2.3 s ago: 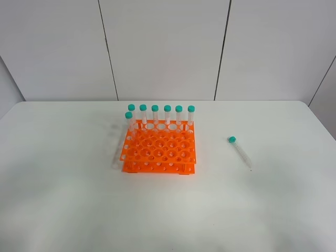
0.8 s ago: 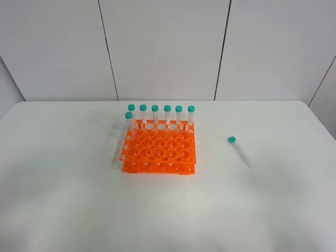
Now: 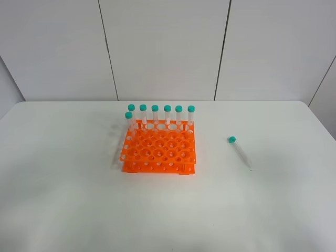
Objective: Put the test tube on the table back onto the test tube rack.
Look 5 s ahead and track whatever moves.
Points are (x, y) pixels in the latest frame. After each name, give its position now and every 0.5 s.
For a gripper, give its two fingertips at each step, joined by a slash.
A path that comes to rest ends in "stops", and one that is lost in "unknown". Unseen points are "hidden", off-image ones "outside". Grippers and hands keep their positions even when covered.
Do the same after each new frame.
right gripper: outside outside outside (235, 138)/(270, 131) (231, 157)/(263, 149) (225, 158)/(256, 151) (226, 159)/(257, 153) (227, 163)/(258, 157) (227, 163)/(257, 158) stops

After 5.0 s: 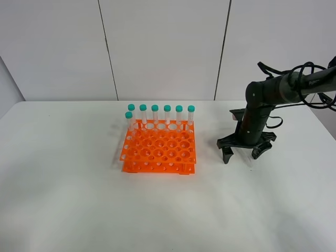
clear test tube with green cap: (240, 152) (240, 139) (240, 126) (239, 96) (222, 54) (187, 46) (154, 61) (122, 76) (128, 86) (131, 98) (134, 107)
right gripper: (226, 163)/(255, 159) (231, 150)/(251, 147) (236, 137)/(247, 135) (237, 108)/(244, 106) (220, 68)/(226, 67) (185, 63)/(191, 60) (152, 78)/(161, 71) (121, 93)/(132, 83) (121, 101)/(136, 93) (124, 111)/(138, 103) (128, 120)/(142, 111)

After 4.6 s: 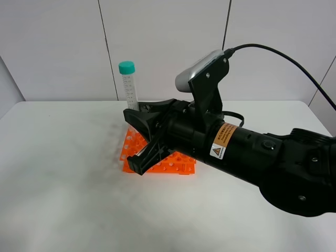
clear test tube with green cap: (132, 100) (135, 109) (138, 118) (139, 120) (139, 119) (139, 119) (139, 119) (139, 119) (138, 119) (138, 118) (138, 108)
left gripper: outside outside outside outside outside outside (28, 120)/(44, 182) (80, 58)/(109, 108) (110, 63)/(142, 94) (112, 67)/(141, 88) (130, 78)/(158, 94)
right gripper: (124, 113)/(139, 104) (129, 122)/(143, 113) (133, 131)/(146, 122) (134, 133)/(147, 124) (134, 132)/(147, 124) (134, 132)/(147, 123) (134, 132)/(147, 123) (134, 132)/(147, 123) (134, 132)/(147, 123) (133, 132)/(145, 122) (131, 125)/(144, 117)

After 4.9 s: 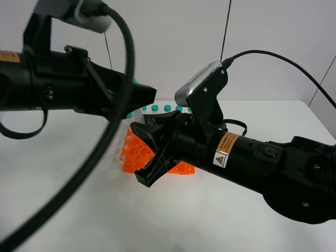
left gripper: (129, 79)/(156, 95) (138, 74)/(167, 88) (142, 78)/(163, 89) (146, 82)/(159, 90) (149, 85)/(157, 90) (149, 83)/(157, 89) (149, 81)/(157, 86) stops
right gripper: (131, 125)/(144, 117) (132, 125)/(145, 117) (132, 125)/(145, 117) (132, 125)/(145, 117) (132, 125)/(145, 117) (121, 134)/(155, 109) (144, 146)/(176, 118) (192, 108)/(216, 104) (222, 121)/(229, 112) (245, 124)/(245, 117) (258, 133)/(260, 126)

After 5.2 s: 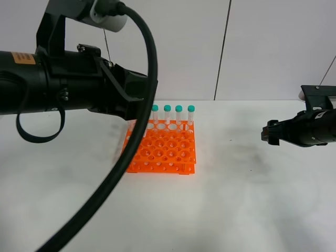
clear test tube with green cap: (139, 107) (139, 107) (139, 107) (138, 106) (137, 104) (137, 104) (138, 109) (137, 105) (135, 97) (129, 93) (132, 101)
left gripper: (149, 80)/(157, 86) (149, 80)/(157, 86) (148, 80)/(156, 86) (147, 79)/(155, 85) (146, 76)/(154, 82) (146, 76)/(154, 82) (144, 84)/(152, 91) (143, 79)/(151, 86) (140, 72)/(149, 78) (132, 72)/(142, 76) (135, 83)/(143, 86)
right gripper: (262, 138)/(264, 129) (271, 133)/(271, 124) outside outside outside outside outside outside outside outside outside

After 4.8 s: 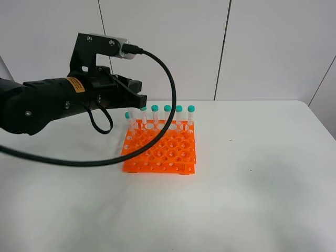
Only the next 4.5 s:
clear test tube with green cap: (130, 101) (133, 102) (136, 102) (136, 101) (141, 102) (142, 105) (143, 110) (143, 113) (142, 117) (142, 120)
left gripper: (133, 83)/(142, 86) (136, 83)/(144, 87) (140, 82)/(146, 87) (138, 81)/(144, 86) (141, 82)/(147, 87) (143, 85)/(149, 90) (144, 88)/(150, 93) (144, 92)/(150, 97) (144, 95)/(150, 99) (144, 98)/(150, 102)

